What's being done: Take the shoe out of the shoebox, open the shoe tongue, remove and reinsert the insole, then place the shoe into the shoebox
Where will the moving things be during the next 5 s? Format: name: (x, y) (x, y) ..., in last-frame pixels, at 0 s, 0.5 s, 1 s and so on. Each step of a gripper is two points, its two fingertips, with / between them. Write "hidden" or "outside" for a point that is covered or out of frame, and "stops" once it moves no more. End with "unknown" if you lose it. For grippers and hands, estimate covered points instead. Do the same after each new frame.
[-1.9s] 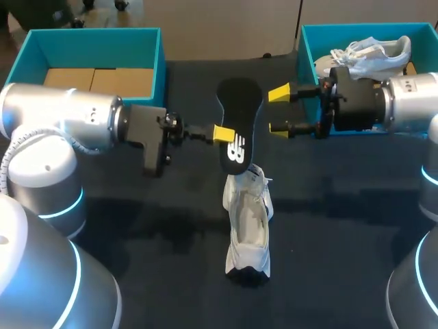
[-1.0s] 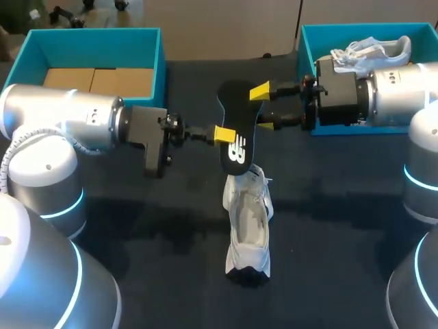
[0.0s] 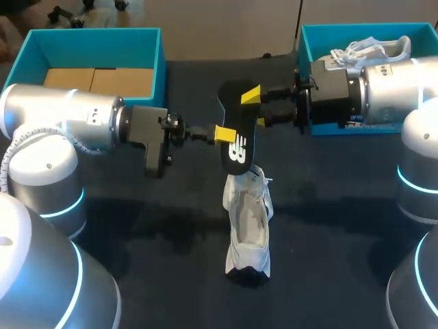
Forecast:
black insole: (240, 125) (239, 120) (240, 119) (239, 119) (238, 119) (239, 127) (238, 133) stops
robot's left gripper: (235, 137)/(235, 137) (235, 137)/(235, 137) (235, 137)/(234, 137) (234, 137)/(234, 137) (235, 137)/(234, 138) (225, 134)/(223, 143) (199, 129)/(191, 147) (192, 110)/(176, 131) (188, 84)/(164, 106) (187, 62)/(157, 82) (201, 54)/(166, 72)
robot's right gripper: (242, 102)/(245, 115) (237, 103)/(238, 112) (239, 101)/(240, 110) (242, 104)/(242, 111) (243, 108)/(243, 110) (241, 115)/(241, 117) (242, 125)/(242, 126) stops

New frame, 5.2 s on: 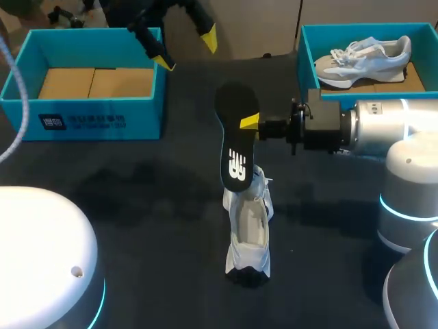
robot's left gripper: (210, 51)/(173, 68) (239, 38)/(195, 51) (260, 41)/(214, 44) (266, 44)/(220, 43) (255, 44)/(209, 53) (219, 51)/(178, 70) (201, 60)/(171, 86) (193, 65)/(176, 98) (182, 72)/(178, 106) (179, 74)/(179, 109) (191, 87)/(188, 122)

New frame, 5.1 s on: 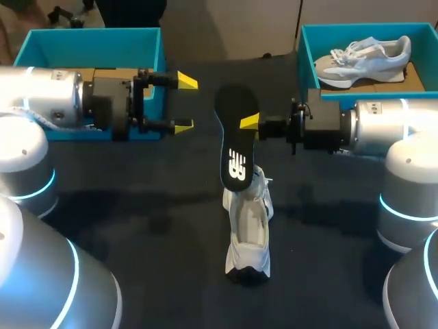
black insole: (237, 135) (237, 135) (237, 135) (237, 135) (237, 135) (237, 135) (237, 134) (234, 137) (222, 149) (209, 161) (204, 170)
robot's left gripper: (195, 87)/(191, 122) (217, 88)/(212, 122) (224, 94)/(222, 119) (229, 106)/(228, 122) (233, 110)/(233, 121) (234, 110)/(233, 118) (237, 112)/(236, 115) (237, 113)/(237, 115) (224, 123)/(224, 126) (211, 138)/(210, 141) (209, 142)/(209, 145)
robot's right gripper: (240, 126)/(241, 127) (240, 126)/(241, 127) (240, 126)/(241, 127) (240, 126)/(241, 127) (240, 126)/(241, 127) (240, 126)/(241, 127) (241, 126)/(241, 127) (243, 120)/(244, 128) (262, 117)/(266, 136) (270, 118)/(279, 133) (272, 128)/(281, 134)

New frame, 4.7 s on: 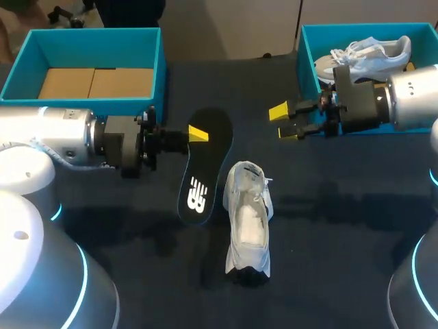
black insole: (205, 165) (203, 173) (193, 187) (190, 199) (195, 209) (199, 218) (203, 227) (210, 233) (219, 239) (226, 244) (229, 247)
robot's left gripper: (208, 139)/(207, 141) (208, 145)/(208, 148) (197, 164)/(197, 167) (196, 170)/(196, 173) (204, 183)/(203, 186) (203, 195)/(202, 198) (207, 207)/(207, 210) (214, 221)/(214, 224) (228, 228)/(228, 231) (233, 229)/(233, 232) (239, 231)/(239, 234)
robot's right gripper: (270, 117)/(279, 133) (278, 137)/(287, 134) (289, 159)/(297, 142) (290, 167)/(298, 147) (281, 210)/(281, 177) (275, 214)/(271, 179) (284, 237)/(282, 201) (286, 250)/(285, 214) (279, 256)/(280, 221) (277, 257)/(277, 222) (281, 259)/(282, 224)

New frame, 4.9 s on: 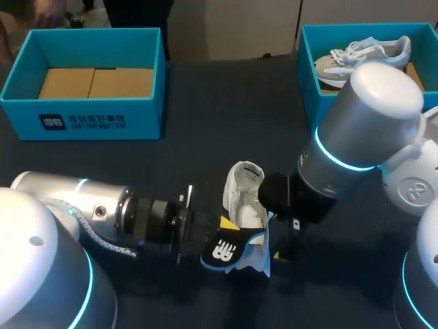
black insole: (229, 247) (229, 247) (228, 248) (228, 245) (230, 245) (232, 248) (235, 252) (237, 255) (240, 256) (241, 258) (243, 252)
robot's left gripper: (239, 231)/(238, 234) (239, 232)/(238, 234) (237, 235)/(237, 237) (235, 233)/(235, 236) (235, 235)/(234, 238) (238, 235)/(237, 238) (241, 238)/(240, 241) (246, 240)/(245, 243) (249, 239)/(249, 242) (251, 241)/(250, 244) (250, 236)/(250, 239)
robot's right gripper: (277, 257)/(277, 222) (286, 256)/(287, 222) stops

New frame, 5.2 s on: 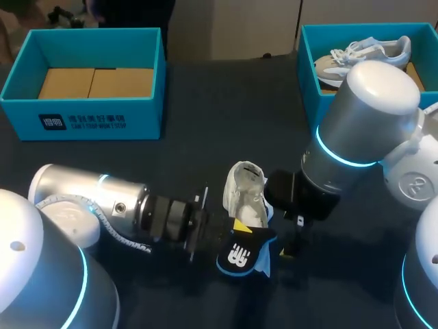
black insole: (244, 249) (248, 247) (247, 244) (246, 244) (243, 243) (247, 243) (249, 242) (250, 238) (251, 231) (251, 227) (251, 233)
robot's left gripper: (251, 234)/(250, 237) (253, 232)/(253, 235) (251, 229)/(251, 231) (250, 233)/(249, 235) (248, 231)/(247, 233) (249, 230)/(249, 232) (248, 229)/(248, 231) (249, 227)/(249, 230) (248, 224)/(248, 226) (250, 219)/(250, 222) (246, 220)/(246, 226)

